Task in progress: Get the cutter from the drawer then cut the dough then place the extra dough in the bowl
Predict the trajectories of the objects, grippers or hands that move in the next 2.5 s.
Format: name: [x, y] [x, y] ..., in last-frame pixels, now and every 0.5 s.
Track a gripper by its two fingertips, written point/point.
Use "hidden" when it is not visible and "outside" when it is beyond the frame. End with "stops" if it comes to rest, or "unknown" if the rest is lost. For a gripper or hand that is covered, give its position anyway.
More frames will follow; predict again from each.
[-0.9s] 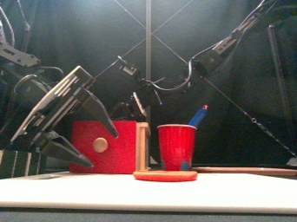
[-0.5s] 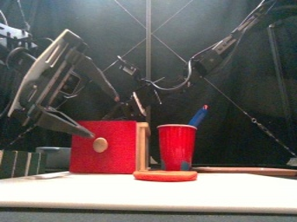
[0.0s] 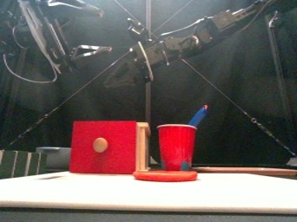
robot's left gripper: [102, 51]/[92, 18] [87, 44]/[74, 19] [85, 47]/[71, 23] [83, 50]/[69, 26] [82, 55]/[69, 32] [82, 58]/[71, 34]
robot's right gripper: [109, 78]/[109, 78] [116, 92]/[120, 100] [115, 115]/[120, 120] [115, 125]/[120, 128] [112, 118]/[114, 120] [163, 66]/[161, 69]

